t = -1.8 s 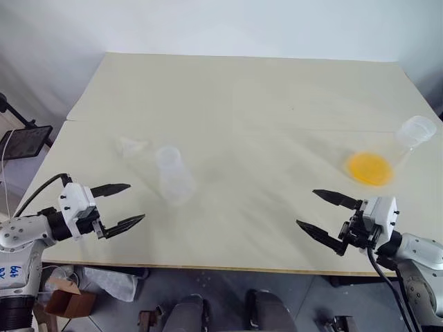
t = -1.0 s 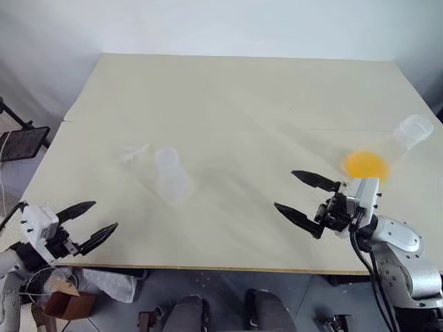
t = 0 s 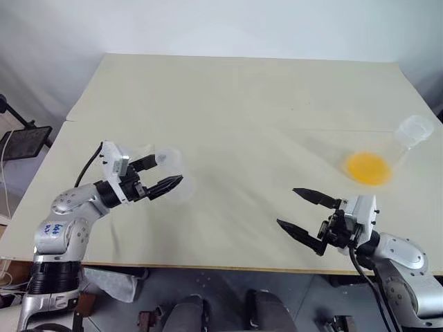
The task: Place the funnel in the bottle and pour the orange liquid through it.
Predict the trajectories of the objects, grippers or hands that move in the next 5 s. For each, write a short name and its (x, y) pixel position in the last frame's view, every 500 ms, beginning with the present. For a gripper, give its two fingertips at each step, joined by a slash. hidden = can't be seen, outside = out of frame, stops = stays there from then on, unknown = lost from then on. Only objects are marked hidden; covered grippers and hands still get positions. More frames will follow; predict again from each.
frosted conical bottle: (174, 176) (209, 172) (243, 168) (264, 166) stops
clear plastic funnel: (136, 150) (138, 151) (140, 151) (142, 151) (142, 151) (142, 151) (143, 152) (145, 152) (146, 152) (151, 150) (188, 127)
left gripper: (168, 155)/(183, 176) (208, 151)/(219, 172) (248, 148)/(255, 168) (273, 146)/(279, 170) (241, 145)/(250, 171) (138, 167)/(161, 184) (92, 175)/(123, 186) (118, 161)/(144, 170) (147, 151)/(163, 156) (153, 151)/(158, 153) (183, 130)/(184, 132)
right gripper: (292, 189)/(276, 219) (311, 198)/(289, 225) (330, 208)/(302, 231) (344, 211)/(311, 232) (332, 196)/(301, 219) (299, 182)/(277, 212) (281, 179)/(265, 211) (280, 181)/(264, 212) (283, 183)/(265, 213) (284, 183)/(265, 213) (294, 187)/(273, 215)

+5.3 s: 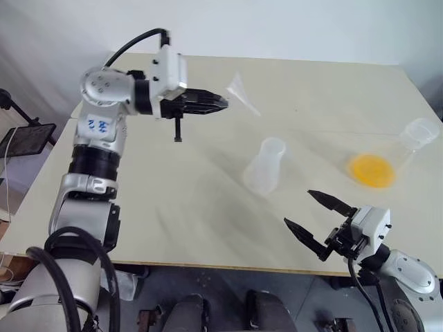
clear plastic funnel: (237, 95) (265, 119) (276, 130) (279, 140) (276, 140) (271, 140) (278, 140) (278, 140) (277, 140) (272, 140) (272, 140)
tall clear carafe: (395, 154) (395, 154) (395, 154) (395, 154) (391, 153) (386, 151) (396, 155) (396, 155) (394, 154) (386, 151) (325, 127)
left gripper: (227, 101)/(228, 105) (254, 118)/(256, 122) (271, 118)/(266, 136) (283, 113)/(267, 153) (244, 129)/(239, 167) (200, 150)/(207, 182) (195, 155)/(207, 186) (197, 152)/(210, 184) (197, 151)/(210, 183) stops
right gripper: (307, 191)/(284, 218) (317, 194)/(290, 220) (318, 195)/(290, 220) (318, 194)/(289, 219) (373, 192)/(344, 205) (431, 191)/(405, 191) (441, 163)/(410, 160) (430, 147)/(392, 142) (425, 132)/(387, 132) (417, 127)/(388, 125) (336, 99)/(310, 111)

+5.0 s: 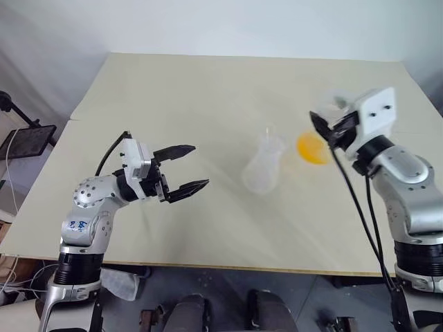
tall clear carafe: (325, 127) (320, 122) (325, 112) (326, 105) (323, 102) (325, 96) (326, 91) (330, 87) (334, 84) stops
left gripper: (196, 147)/(210, 181) (200, 146)/(213, 179) (203, 144)/(216, 178) (204, 142)/(218, 176) (205, 142)/(220, 175) stops
right gripper: (336, 99)/(310, 111) (318, 99)/(297, 118) (307, 95)/(293, 123) (298, 94)/(287, 124) (288, 98)/(283, 126) (288, 97)/(284, 123) (287, 95)/(283, 122) (289, 93)/(286, 119) (292, 90)/(289, 117) (293, 92)/(289, 118) (293, 94)/(290, 120)

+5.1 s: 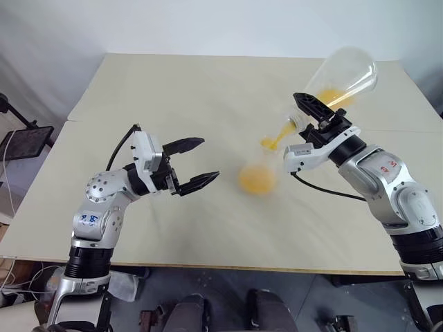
tall clear carafe: (336, 86) (336, 84) (336, 80) (337, 81) (338, 80) (337, 80) (336, 80) (335, 81) (353, 94) (372, 122) (374, 144)
right gripper: (293, 94)/(290, 120) (292, 92)/(289, 119) (292, 90)/(289, 116) (292, 91)/(289, 118) (293, 91)/(290, 118) (292, 92)/(290, 119) (291, 93)/(289, 120) (290, 94)/(289, 120) (332, 82)/(314, 106) (381, 91)/(349, 104) (395, 120)/(361, 122)

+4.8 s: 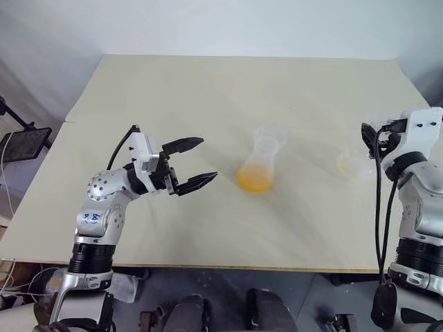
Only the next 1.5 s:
left gripper: (204, 140)/(218, 173) (206, 138)/(220, 171) (196, 149)/(209, 181) (174, 171)/(186, 200)
right gripper: (391, 121)/(363, 123) (400, 119)/(359, 121) (413, 135)/(377, 146) (350, 192)/(333, 221)

